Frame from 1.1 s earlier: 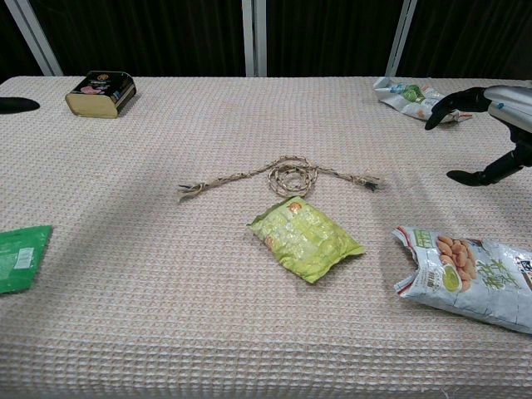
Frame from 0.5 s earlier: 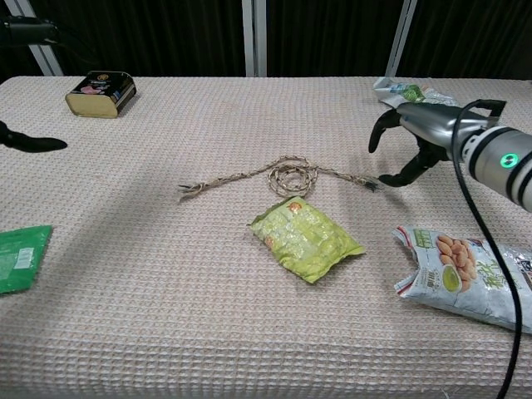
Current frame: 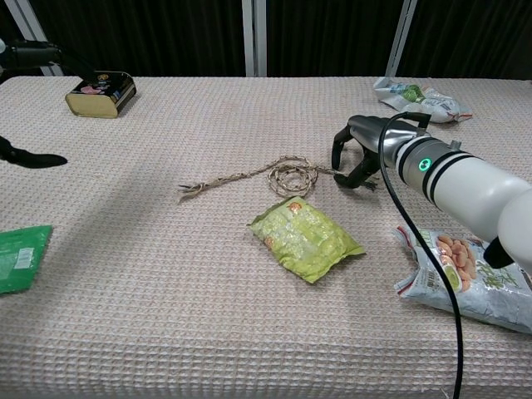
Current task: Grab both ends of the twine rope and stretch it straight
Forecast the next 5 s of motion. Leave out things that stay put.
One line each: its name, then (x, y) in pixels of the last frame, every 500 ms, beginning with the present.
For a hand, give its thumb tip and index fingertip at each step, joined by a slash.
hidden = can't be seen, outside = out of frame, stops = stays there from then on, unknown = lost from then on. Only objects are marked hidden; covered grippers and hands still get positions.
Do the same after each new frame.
beige twine rope: (283, 175) (283, 175) (286, 170) (301, 163) (306, 160) (306, 160) (306, 159) (302, 151) (284, 135) (281, 133) (281, 149)
left robot hand: (66, 160)/(96, 82) (65, 160)/(96, 82) (71, 155)/(97, 86) (160, 175)/(175, 133) (210, 187)/(216, 166) (213, 184)/(217, 175) (205, 174)/(209, 171) (161, 147)/(166, 150) (65, 130)/(71, 132) (43, 138)/(48, 142) (46, 147)/(50, 151)
right robot hand: (335, 176)/(335, 170) (335, 174)/(337, 170) (343, 155)/(344, 152) (378, 124)/(380, 120) (393, 117)/(395, 113) (393, 119)/(394, 115) (394, 119)/(396, 115) (423, 107)/(425, 103) (492, 96)/(495, 91) (514, 113)/(517, 109) (507, 131)/(509, 126)

